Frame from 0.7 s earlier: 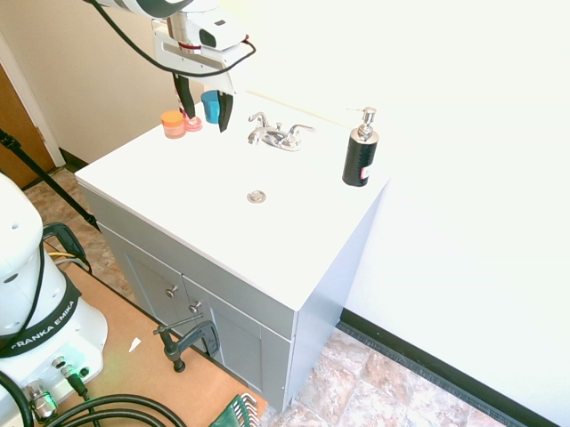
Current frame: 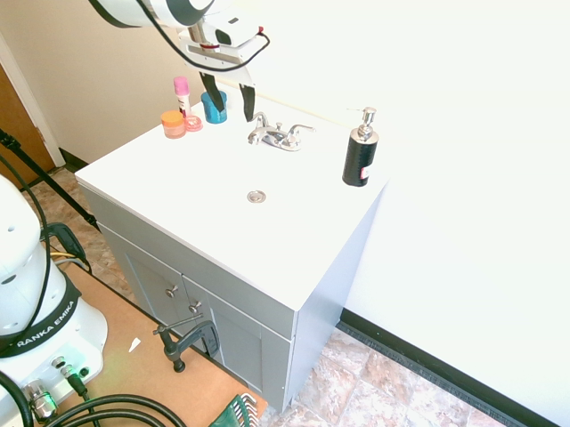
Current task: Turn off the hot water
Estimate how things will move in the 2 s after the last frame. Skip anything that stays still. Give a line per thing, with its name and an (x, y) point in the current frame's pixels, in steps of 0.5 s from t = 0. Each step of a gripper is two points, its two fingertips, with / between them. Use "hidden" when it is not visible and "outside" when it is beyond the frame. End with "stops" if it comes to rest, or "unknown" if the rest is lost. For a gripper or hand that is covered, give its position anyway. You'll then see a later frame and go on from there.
robot gripper: (221, 111)/(248, 122) (239, 118)/(265, 126) (256, 125)/(281, 131) (250, 118)/(274, 122) (247, 113)/(271, 117)

